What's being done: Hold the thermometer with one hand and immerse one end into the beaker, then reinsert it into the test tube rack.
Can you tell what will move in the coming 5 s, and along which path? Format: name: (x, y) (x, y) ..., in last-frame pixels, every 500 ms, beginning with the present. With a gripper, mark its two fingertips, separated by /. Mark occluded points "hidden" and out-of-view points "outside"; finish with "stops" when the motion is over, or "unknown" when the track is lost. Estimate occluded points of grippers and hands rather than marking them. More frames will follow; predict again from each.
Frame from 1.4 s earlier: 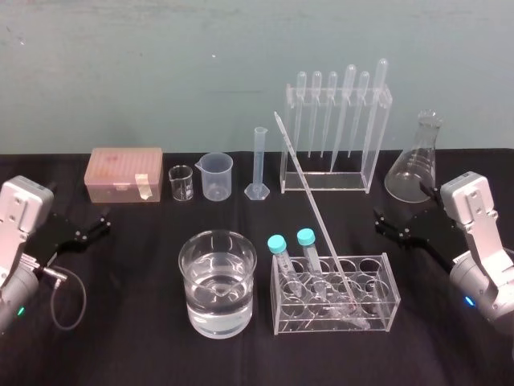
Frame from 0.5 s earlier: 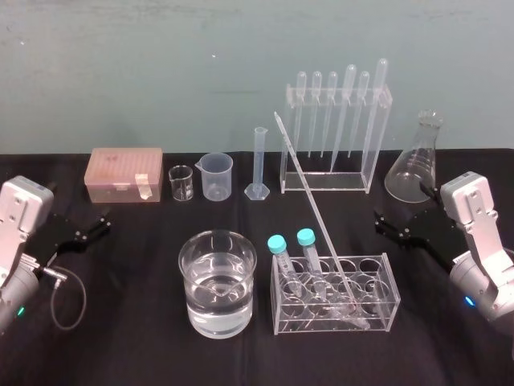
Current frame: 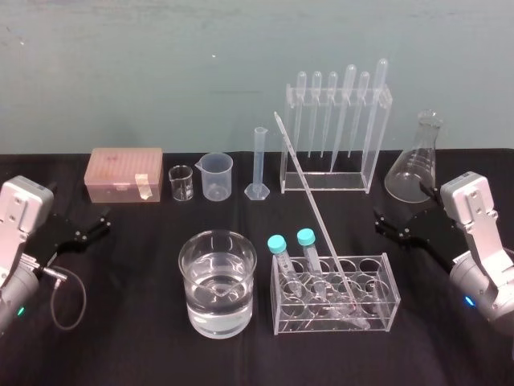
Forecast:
glass thermometer with red bulb: (316, 211) (316, 211) (316, 211) (316, 211) (316, 211) (316, 211) (316, 211) (316, 211) (316, 211) (339, 180) (361, 126)
robot's right gripper: (369, 206)/(412, 183) (370, 207)/(413, 184) (366, 166)/(405, 142) (296, 181)/(322, 149) (267, 186)/(296, 157) (261, 178)/(292, 152) (263, 176)/(290, 154) (271, 169)/(284, 159) (280, 166)/(282, 164) (297, 138)/(300, 136) (353, 87)/(355, 86)

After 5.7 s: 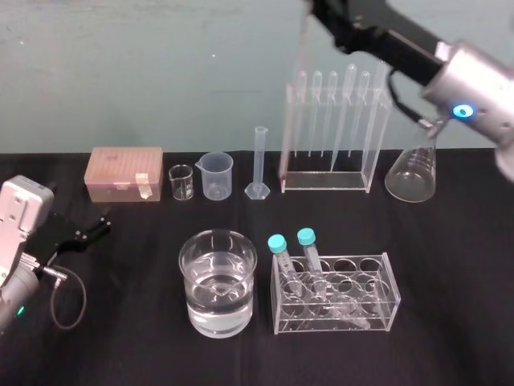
glass thermometer with red bulb: (300, 60) (210, 123) (208, 188) (211, 203) (210, 205) (210, 206) stops
robot's right gripper: outside (182, 79)/(184, 76) (179, 151)/(181, 148) (183, 165)/(184, 162) (182, 166)/(183, 164) (182, 168)/(183, 165) (181, 170)/(183, 167) stops

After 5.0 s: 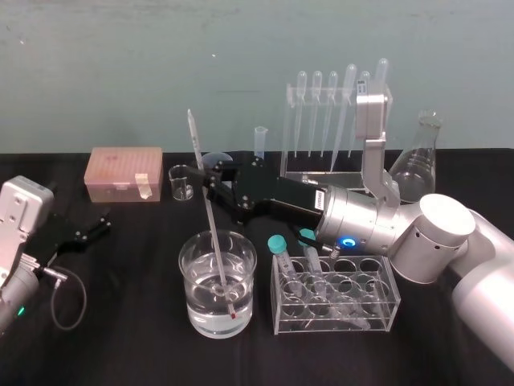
glass thermometer with red bulb: (209, 209) (207, 210) (207, 211) (207, 211) (207, 211) (208, 212) (209, 213) (211, 206) (213, 193) (253, 135) (319, 46)
robot's right gripper: (180, 173)/(182, 170) (179, 174)/(180, 171) (179, 175)/(180, 172) (179, 176)/(180, 173) (179, 175)/(180, 172) (179, 175)/(180, 172) (180, 177)/(181, 174) (182, 178)/(183, 175) (182, 174)/(183, 171) (197, 88)/(198, 86) outside

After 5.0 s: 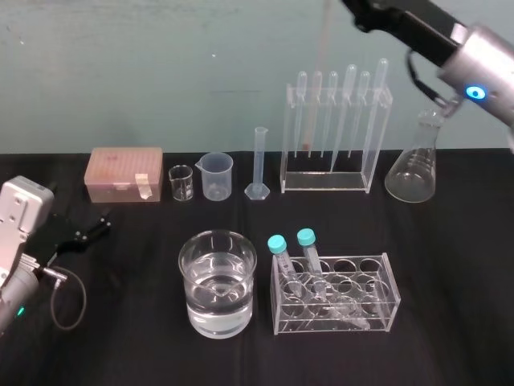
glass thermometer with red bulb: (323, 40) (365, 89) (371, 142) (351, 159) (339, 184) (337, 195) (337, 201) (333, 210) (322, 207) stops
robot's right gripper: outside (372, 40)/(374, 39) (356, 97)/(358, 95) (334, 113)/(336, 111) (319, 141)/(321, 139) (313, 158)/(315, 156) (312, 158)/(316, 154) (303, 162)/(318, 145) (299, 169)/(325, 140) (398, 139)/(444, 126) (401, 169)/(446, 156)

